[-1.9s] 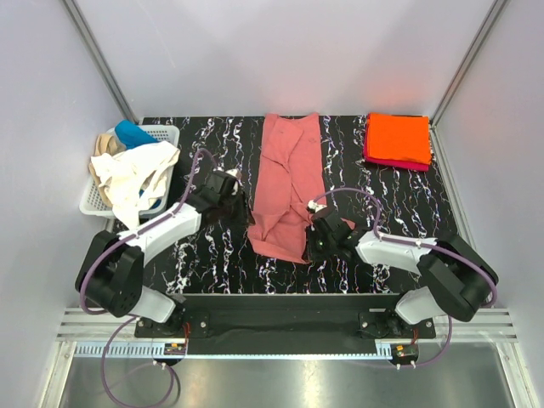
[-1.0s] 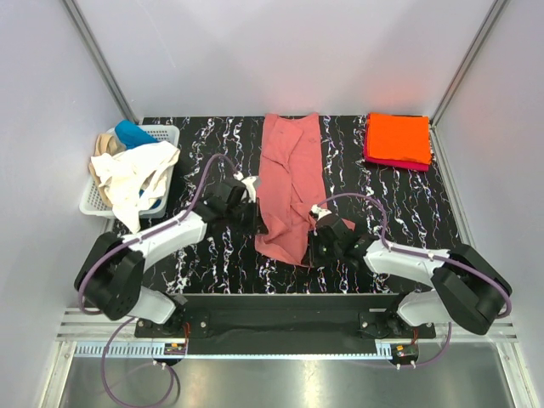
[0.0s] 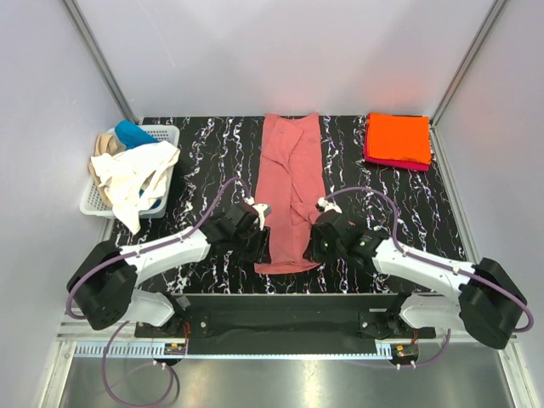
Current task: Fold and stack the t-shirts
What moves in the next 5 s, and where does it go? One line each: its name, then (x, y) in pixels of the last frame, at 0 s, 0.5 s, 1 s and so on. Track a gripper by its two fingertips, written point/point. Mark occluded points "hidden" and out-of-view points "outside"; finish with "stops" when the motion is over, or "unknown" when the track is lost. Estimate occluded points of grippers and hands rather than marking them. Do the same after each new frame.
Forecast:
robot's left gripper: (262, 259)/(270, 261) (264, 259)/(271, 260) (260, 265)/(267, 266) (262, 262)/(270, 263) (260, 262)/(269, 263) (260, 263)/(270, 265) (259, 263)/(270, 265) (261, 260)/(275, 262) (276, 264)/(290, 266) (279, 261)/(293, 263) (265, 263)/(280, 266)
robot's right gripper: (305, 256)/(306, 256) (303, 267)/(303, 267) (333, 228)/(347, 234) (351, 224)/(362, 231) (351, 225)/(351, 225) (317, 229)/(317, 229) (295, 251)/(295, 251) (294, 257)/(301, 258) (321, 244)/(329, 246) (323, 250)/(332, 252) (323, 250)/(331, 252)

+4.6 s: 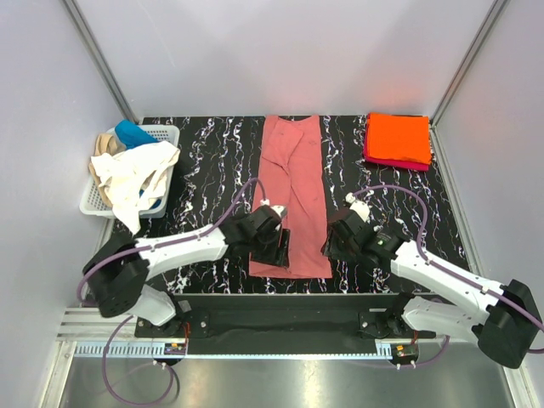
robot's left gripper: (273, 262)/(287, 264) (278, 250)/(292, 253) (284, 260)/(296, 262) (293, 263)/(294, 263) (291, 254)/(291, 254) (281, 261)/(281, 261) (278, 265)/(278, 265) (277, 266)/(277, 266) (278, 263)/(278, 263) (275, 262)/(275, 262) (275, 267)/(275, 267)
robot's right gripper: (323, 250)/(332, 252) (323, 250)/(331, 252) (324, 251)/(333, 252) (323, 251)/(332, 253) (322, 253)/(333, 256) (316, 262)/(331, 266) (310, 266)/(326, 270) (316, 275)/(318, 276) (313, 276)/(319, 280) (312, 274)/(320, 280) (314, 279)/(314, 279)

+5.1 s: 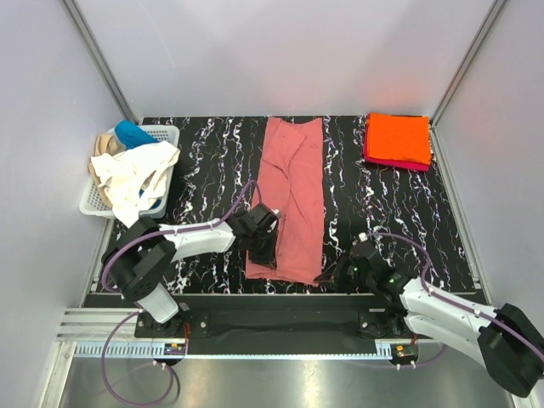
salmon pink t-shirt: (289, 204) (288, 205) (288, 205) (288, 205) (288, 205) (288, 205) (288, 205) (289, 203) (289, 194) (289, 180) (289, 173)
robot's left gripper: (276, 267)/(276, 267) (274, 254)/(281, 255) (261, 272)/(263, 272) (250, 255)/(259, 255) (242, 271)/(250, 271) (247, 271)/(247, 271) (248, 271)/(248, 271) (250, 270)/(250, 270) (261, 235)/(261, 235) (264, 192)/(264, 192) (263, 168)/(263, 168)
robot's right gripper: (315, 280)/(317, 282) (319, 278)/(323, 281) (318, 276)/(318, 276) (316, 271)/(321, 274) (319, 282)/(324, 285) (317, 281)/(323, 285) (316, 283)/(323, 288) (319, 283)/(319, 283) (309, 245)/(309, 245) (312, 205)/(312, 205) (314, 174)/(314, 174)

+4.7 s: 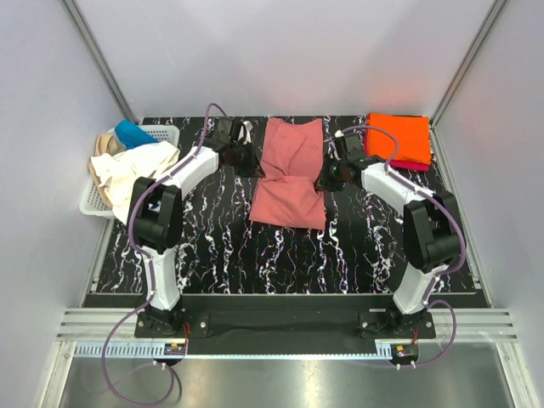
salmon pink t-shirt: (290, 174) (289, 171) (288, 168) (288, 167) (288, 167) (288, 167) (288, 167) (289, 164) stops
robot's left gripper: (264, 175)/(264, 175) (262, 165)/(262, 165) (260, 160)/(260, 160) (251, 149)/(255, 148) (268, 160)/(271, 159) (260, 156)/(266, 154) (261, 149)/(268, 146) (260, 159)/(266, 157) (260, 157)/(268, 155) (258, 151)/(266, 148) (252, 183)/(261, 181)
robot's right gripper: (313, 189)/(313, 189) (313, 176)/(313, 176) (314, 163)/(318, 165) (319, 168)/(322, 169) (315, 174)/(319, 176) (316, 165)/(321, 167) (315, 160)/(321, 161) (320, 164)/(320, 164) (320, 158)/(324, 159) (319, 162)/(319, 162) (317, 169)/(320, 170)

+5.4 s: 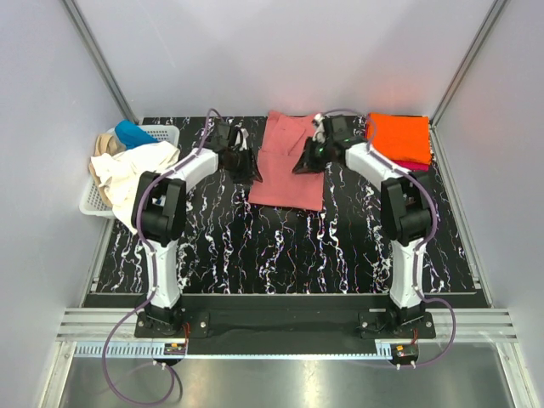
salmon pink t-shirt: (289, 161) (286, 167) (280, 172) (282, 173) (283, 173) (284, 173) (285, 177) (292, 203) (295, 212) (295, 196) (293, 180)
robot's left gripper: (253, 183)/(262, 181) (249, 208)/(256, 206) (240, 214)/(250, 211) (236, 219)/(244, 216) (240, 219)/(249, 215) (247, 221)/(254, 218) (252, 222)/(252, 222) (262, 249)/(262, 249) (262, 252)/(262, 252) (259, 184)/(259, 184) (262, 147)/(264, 146)
robot's right gripper: (295, 172)/(296, 173) (304, 210)/(304, 211) (311, 213)/(312, 213) (315, 217)/(323, 220) (316, 219)/(325, 223) (319, 220)/(325, 222) (324, 221)/(324, 221) (343, 237)/(343, 237) (349, 241)/(349, 241) (338, 186)/(338, 186) (324, 151)/(324, 152)

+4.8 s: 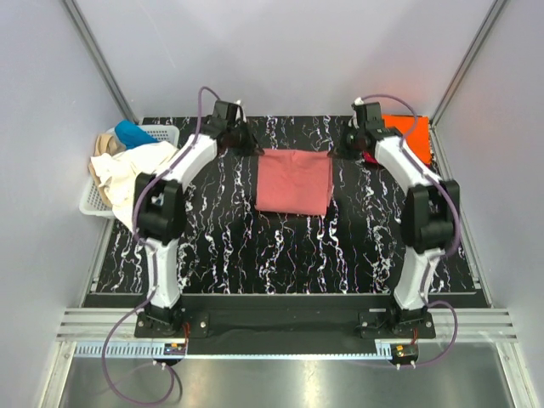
robot's left gripper: (262, 152)/(262, 152) (249, 145)/(254, 142) (273, 157)/(277, 156) (267, 186)/(272, 185) (270, 183)/(275, 182) (262, 189)/(270, 187) (318, 181)/(327, 183) (310, 194)/(319, 196) (301, 201)/(306, 203) (298, 197)/(306, 201) (300, 204)/(306, 207)
robot's right gripper: (330, 155)/(330, 155) (321, 151)/(328, 154) (320, 169)/(324, 170) (317, 185)/(319, 186) (315, 179)/(317, 181) (313, 194)/(316, 196) (328, 188)/(332, 191) (324, 187)/(326, 188) (318, 197)/(318, 197) (312, 203)/(312, 203) (312, 203)/(312, 203)

